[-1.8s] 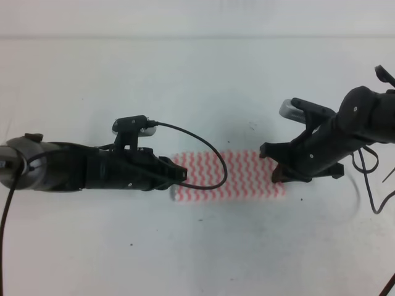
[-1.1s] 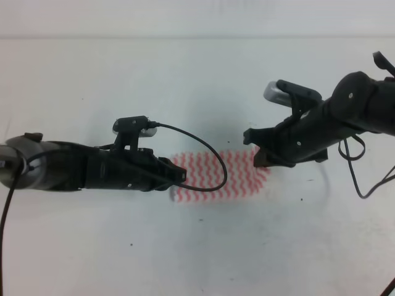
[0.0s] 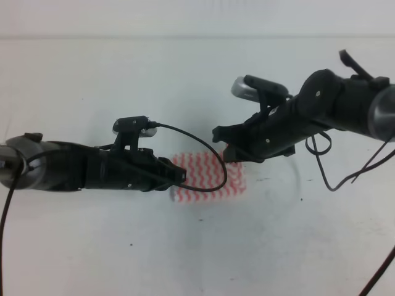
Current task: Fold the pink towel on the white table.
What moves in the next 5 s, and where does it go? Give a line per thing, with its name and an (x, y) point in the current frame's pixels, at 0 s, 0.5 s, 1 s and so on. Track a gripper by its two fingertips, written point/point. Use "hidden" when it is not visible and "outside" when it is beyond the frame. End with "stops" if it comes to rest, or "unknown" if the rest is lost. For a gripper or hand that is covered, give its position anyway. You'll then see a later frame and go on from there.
robot's left gripper: (186, 177)/(186, 177) (189, 173)/(189, 173) (184, 186)/(184, 186) (185, 176)/(185, 176) (183, 178)/(183, 178) (190, 179)/(190, 179) (193, 180)/(193, 180) (194, 173)/(194, 173) (193, 177)/(193, 177) (190, 182)/(190, 182) (190, 182)/(190, 182)
robot's right gripper: (226, 160)/(227, 160) (221, 165)/(222, 165) (221, 165)/(222, 165) (221, 165)/(221, 165) (221, 166)/(221, 166) (221, 166)/(221, 167) (221, 166)/(221, 167) (221, 166)/(221, 166) (221, 166)/(221, 167) (215, 161)/(216, 161) (200, 163)/(201, 163)

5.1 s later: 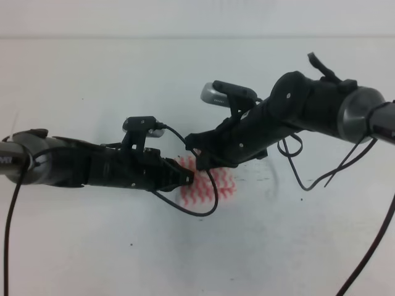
robot's left gripper: (190, 182)/(190, 182) (183, 174)/(184, 174) (180, 173)/(180, 173) (182, 177)/(182, 177) (182, 178)/(182, 178) (182, 178)/(182, 178) (183, 178)/(183, 178) (182, 177)/(183, 177) (179, 173)/(179, 173) (174, 166)/(174, 166) (159, 146)/(159, 146)
robot's right gripper: (199, 164)/(200, 164) (199, 166)/(200, 166) (199, 167)/(200, 167) (199, 167)/(200, 168) (197, 168)/(197, 168) (192, 168)/(193, 168) (191, 170)/(191, 170) (191, 176)/(192, 176) (190, 176)/(191, 176) (179, 177)/(193, 181) (175, 193)/(190, 197)

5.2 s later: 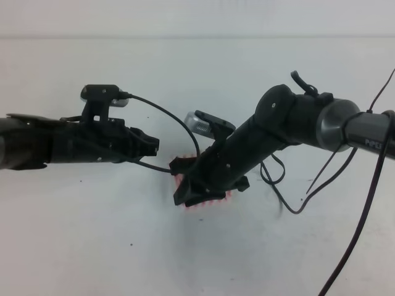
robot's left gripper: (158, 145)/(158, 145) (159, 139)/(159, 139) (178, 142)/(178, 142) (186, 166)/(186, 166) (181, 170)/(181, 170) (184, 168)/(184, 168) (181, 179)/(181, 179) (178, 186)/(178, 186) (180, 159)/(181, 159) (205, 155)/(205, 155) (214, 175)/(214, 175)
robot's right gripper: (176, 197)/(188, 200) (181, 199)/(188, 200) (211, 182)/(212, 182) (218, 174)/(219, 174) (219, 180)/(219, 180) (222, 186)/(222, 186) (221, 181)/(221, 181) (223, 190)/(223, 190) (227, 175)/(227, 175) (243, 150)/(243, 150) (250, 141)/(250, 141)

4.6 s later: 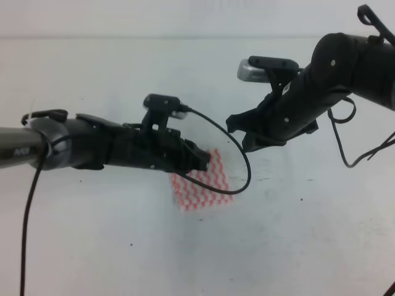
pink zigzag towel: (201, 181) (205, 182) (209, 183) (208, 184) (211, 185) (216, 188) (218, 188) stops
robot's left gripper: (209, 161)/(209, 161) (215, 177)/(215, 177) (223, 175)/(223, 175) (217, 174)/(218, 174) (211, 180)/(211, 180) (218, 186)/(218, 186) (215, 154)/(215, 154) (161, 112)/(161, 112) (66, 142)/(67, 143) (4, 226)/(4, 226) (2, 246)/(2, 246)
robot's right gripper: (246, 146)/(246, 146) (250, 140)/(250, 140) (250, 141)/(250, 141) (250, 142)/(250, 142) (250, 142)/(250, 142) (250, 141)/(250, 141) (253, 132)/(253, 132) (290, 103)/(290, 103) (370, 136)/(370, 136) outside outside

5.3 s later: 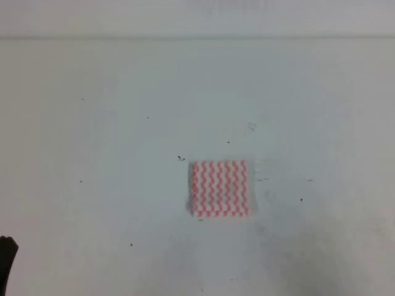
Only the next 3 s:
robot's left gripper: (2, 247)/(2, 247) (2, 247)/(2, 247) outside/(0, 245) (1, 248)/(2, 248) (1, 247)/(1, 247) (1, 246)/(1, 246) outside

